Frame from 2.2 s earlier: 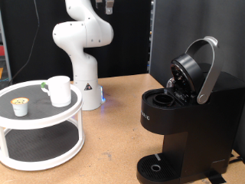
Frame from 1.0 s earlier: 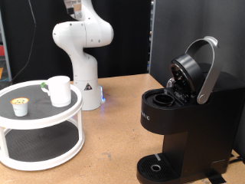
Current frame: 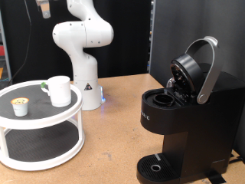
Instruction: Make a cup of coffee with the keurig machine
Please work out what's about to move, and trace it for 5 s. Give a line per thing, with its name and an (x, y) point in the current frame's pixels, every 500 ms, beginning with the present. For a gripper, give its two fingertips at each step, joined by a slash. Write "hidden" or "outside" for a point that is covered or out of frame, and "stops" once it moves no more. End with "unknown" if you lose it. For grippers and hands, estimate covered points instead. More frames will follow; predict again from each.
white coffee pod with orange rim: (20, 107) (20, 107) (20, 107) (20, 107) (20, 107) (20, 107) (20, 107) (20, 107) (20, 107) (20, 106) (20, 101)
white robot gripper: (47, 17)/(44, 11) (27, 22)/(27, 17) (16, 28)/(17, 22) (17, 41)/(19, 34) (18, 61)/(20, 53) (19, 77)/(21, 68) (21, 90)/(23, 80) (21, 99)/(23, 90) (20, 106)/(22, 96) (20, 108)/(22, 100) (21, 101)/(22, 96)

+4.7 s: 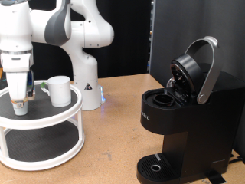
white coffee pod with orange rim: (20, 106) (21, 97) (21, 85) (36, 81) (54, 78) (75, 77) (93, 74) (109, 70) (117, 71) (145, 63) (154, 59)
white robot gripper: (20, 107)/(21, 101) (21, 98)/(22, 92) (21, 85)/(22, 80) (35, 80)/(36, 75) (52, 77)/(53, 72) (74, 76)/(73, 71) (93, 73)/(90, 68) (110, 69)/(106, 65) (118, 70)/(114, 66) (148, 61)/(140, 57) (158, 57)/(149, 53)

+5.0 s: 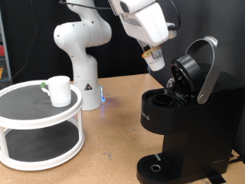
white coffee pod with orange rim: (154, 59) (157, 72) (160, 82) (163, 89) (163, 94) (163, 98) (163, 100) stops
white robot gripper: (158, 57)/(149, 53) (161, 70)/(152, 65) (165, 81)/(155, 75) (168, 88)/(158, 81) (168, 94)/(158, 87) (168, 98)/(158, 91) (170, 101)/(157, 91) (167, 96)/(152, 84) (155, 75)/(143, 66) (155, 59)/(143, 51) (155, 42)/(144, 36)

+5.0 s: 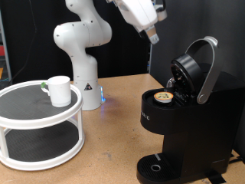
white robot gripper: (155, 42)/(144, 36) (172, 39)/(157, 33) (189, 35)/(170, 30) (202, 33)/(186, 30) (214, 32)/(202, 30) (217, 32)/(213, 31) (219, 36)/(214, 35) stops

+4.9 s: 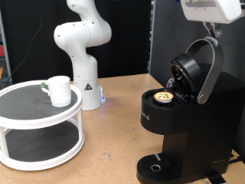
black Keurig lid with silver handle: (196, 71) (196, 71) (196, 71) (192, 71) (184, 75) (177, 82) (173, 90) (172, 93) stops
white robot gripper: (219, 36)/(215, 35) (220, 34)/(216, 33) (220, 36)/(216, 35) (209, 37)/(205, 36) (188, 43)/(184, 42) (166, 54)/(161, 53) (151, 78)/(146, 76) (145, 89)/(141, 87) (150, 78)/(146, 76) (159, 60)/(155, 58) (160, 54)/(157, 52)

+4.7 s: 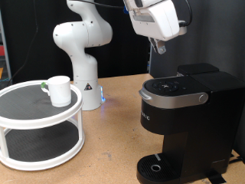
white robot gripper: (163, 53)/(159, 51) (159, 55)/(156, 53) (155, 58)/(154, 55) (142, 51)/(143, 47) (135, 48)/(136, 43) (120, 40)/(121, 36) (106, 34)/(107, 30) (99, 31)/(100, 28) (91, 32)/(92, 28) (80, 33)/(82, 29) (69, 32)/(71, 29)

